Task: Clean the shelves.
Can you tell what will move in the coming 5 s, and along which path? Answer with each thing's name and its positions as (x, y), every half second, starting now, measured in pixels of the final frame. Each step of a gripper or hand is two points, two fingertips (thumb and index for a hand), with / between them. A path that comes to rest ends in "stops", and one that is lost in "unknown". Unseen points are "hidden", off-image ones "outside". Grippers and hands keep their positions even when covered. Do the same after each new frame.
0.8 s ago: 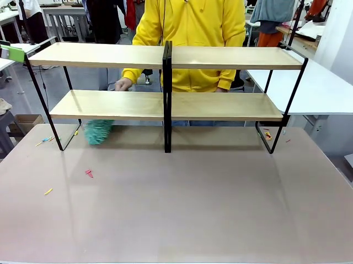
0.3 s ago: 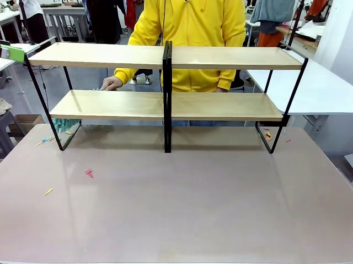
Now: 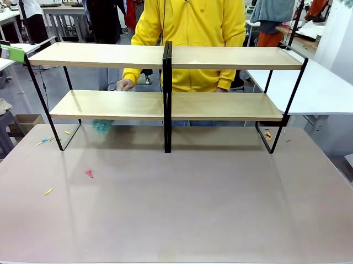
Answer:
turquoise chenille duster with flat handle: (350, 2) (343, 8) (344, 7) (344, 7) (332, 15) (299, 81) (259, 212) (267, 197) (254, 198) (247, 199) (247, 199)
teal fluffy duster: (111, 110) (151, 114) hidden hidden hidden (164, 118) (173, 118) stops
hand on the left: (122, 90)/(117, 90) (147, 106)/(143, 109) (147, 115)/(144, 119) (145, 119)/(143, 125) (147, 114)/(145, 121) (155, 109)/(153, 114) outside outside outside outside outside
hand on the right: (215, 100)/(217, 107) (213, 104)/(215, 111) (205, 114)/(209, 120) (205, 119)/(209, 125) (214, 114)/(216, 120) (216, 109)/(218, 116) outside outside outside outside outside
robot's left gripper: (21, 56)/(8, 46) (22, 57)/(8, 47) (22, 57)/(8, 47) (22, 57)/(8, 47) (22, 57)/(8, 47) (68, 97)/(68, 103) (58, 153)/(55, 176) stops
robot's right gripper: outside outside outside outside outside (347, 133)/(351, 129) (312, 216)/(313, 215) (316, 199)/(317, 195) (306, 174)/(304, 165) (303, 151)/(301, 125) (307, 157)/(309, 125)

